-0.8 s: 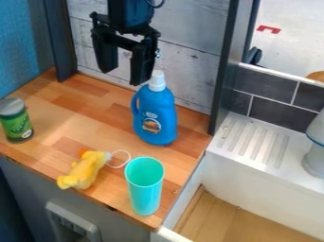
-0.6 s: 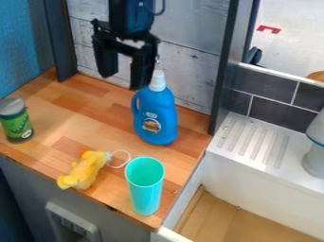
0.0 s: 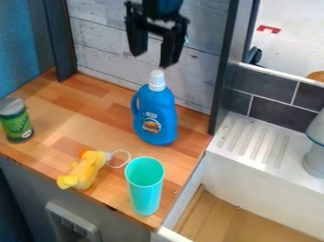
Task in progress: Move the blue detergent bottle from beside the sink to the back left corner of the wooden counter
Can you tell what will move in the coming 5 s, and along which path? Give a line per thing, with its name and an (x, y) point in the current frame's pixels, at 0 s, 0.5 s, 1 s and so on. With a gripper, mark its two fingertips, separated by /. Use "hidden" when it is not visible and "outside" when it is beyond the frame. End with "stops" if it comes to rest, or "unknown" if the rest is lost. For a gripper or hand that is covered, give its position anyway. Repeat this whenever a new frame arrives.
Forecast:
blue detergent bottle: (155, 112) (155, 112) (155, 112) (156, 112) (138, 77) (101, 62) (71, 60) (59, 66) (55, 68) stops
black robot gripper: (138, 54)/(168, 66) (138, 69)/(167, 82) (140, 81)/(164, 92) (146, 86)/(161, 92) (123, 47)/(138, 53) (84, 33)/(99, 39) (56, 34)/(70, 39) (43, 42)/(57, 45) (37, 44)/(50, 48) (27, 39)/(44, 45) (13, 31)/(38, 40)

